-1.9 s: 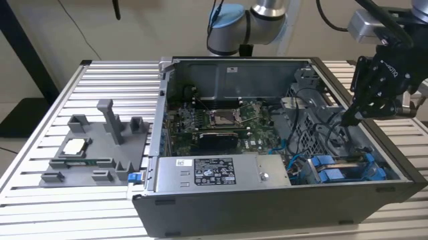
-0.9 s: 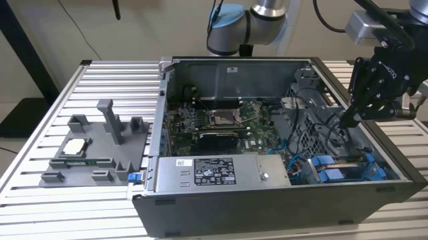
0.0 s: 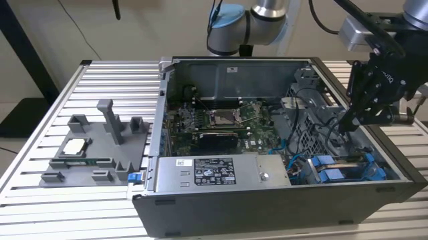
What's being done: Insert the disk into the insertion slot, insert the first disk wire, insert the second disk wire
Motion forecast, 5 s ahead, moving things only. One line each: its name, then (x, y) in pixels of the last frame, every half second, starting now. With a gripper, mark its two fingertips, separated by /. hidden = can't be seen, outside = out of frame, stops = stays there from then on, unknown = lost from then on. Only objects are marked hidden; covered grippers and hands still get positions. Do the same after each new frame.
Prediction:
gripper: (346, 126)/(347, 128) (349, 130)/(350, 133) (350, 133)/(351, 136) (349, 134)/(350, 137) (349, 134)/(351, 137) (350, 134)/(351, 138) (349, 136)/(351, 139) (347, 138)/(349, 141) (347, 140)/(349, 143) (351, 145)/(353, 149) (352, 147)/(354, 150)

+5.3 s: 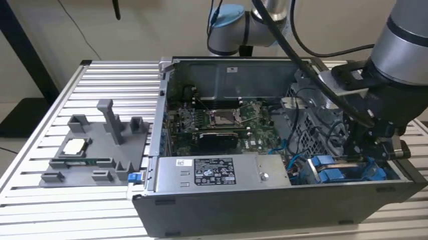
gripper: (351, 149)/(352, 152) (350, 151)/(352, 154) (349, 151)/(351, 154) (348, 151)/(350, 155) (348, 152)/(350, 155) stops

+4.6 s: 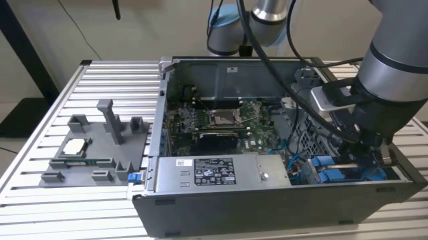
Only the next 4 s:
gripper: (345, 154)/(348, 160) (347, 151)/(350, 158) (350, 147)/(353, 153) (354, 140)/(358, 147) (359, 134)/(363, 140) (362, 130)/(366, 137) (362, 130)/(366, 137) (360, 130)/(364, 137) (361, 126)/(366, 133)

